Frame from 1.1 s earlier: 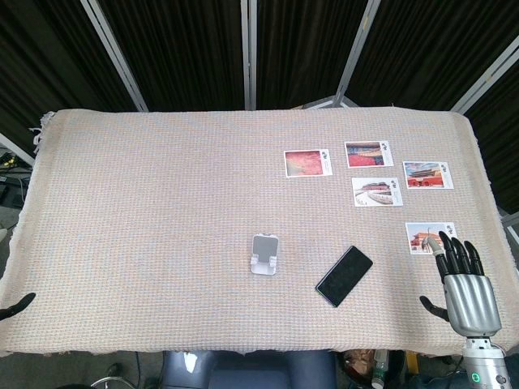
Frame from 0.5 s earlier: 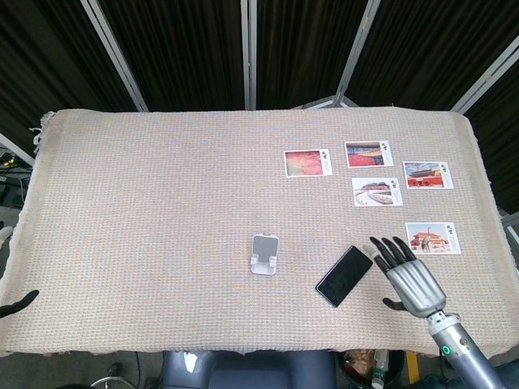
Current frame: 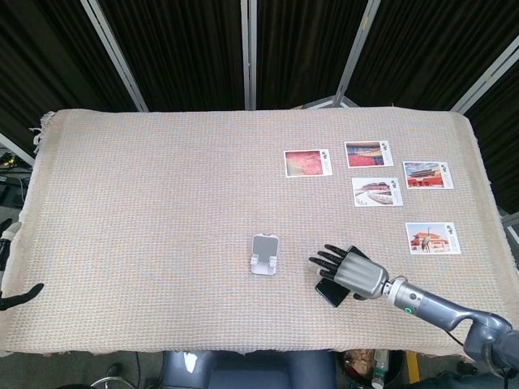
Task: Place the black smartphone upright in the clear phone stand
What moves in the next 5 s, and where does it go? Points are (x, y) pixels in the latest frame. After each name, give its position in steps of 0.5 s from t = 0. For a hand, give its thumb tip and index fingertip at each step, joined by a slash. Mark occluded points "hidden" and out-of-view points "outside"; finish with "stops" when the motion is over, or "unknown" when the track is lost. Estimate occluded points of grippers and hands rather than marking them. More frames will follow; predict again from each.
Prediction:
black smartphone: (344, 276) (344, 276) (343, 276) (341, 256) (324, 231) (284, 234) (271, 239) (273, 237) (274, 240) (269, 239) (256, 239)
left robot hand: (43, 284)/(20, 223) (44, 282)/(22, 220) (45, 283)/(24, 221) (45, 284)/(23, 221) (42, 282)/(18, 220) (36, 279)/(11, 218) stops
right robot hand: (354, 296)/(317, 271) (355, 297)/(317, 276) (350, 293)/(319, 277) (349, 272)/(317, 264) (334, 244)/(300, 246) (297, 242)/(264, 249) (285, 246)/(252, 252) (287, 245)/(253, 251) (288, 248)/(254, 252) (284, 248)/(250, 252) (282, 247)/(243, 253)

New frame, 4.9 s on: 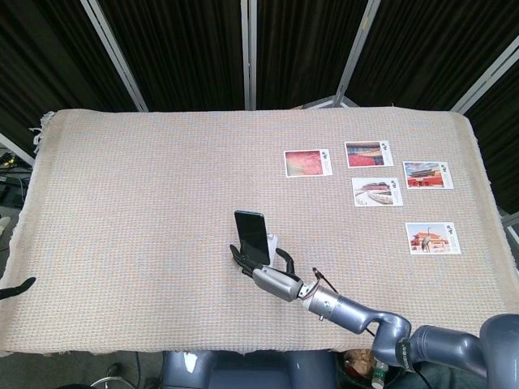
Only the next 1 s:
black smartphone: (253, 238) (266, 240) (266, 240)
right robot hand: (277, 250)/(240, 256) (304, 238)/(255, 243) (320, 204)/(302, 226)

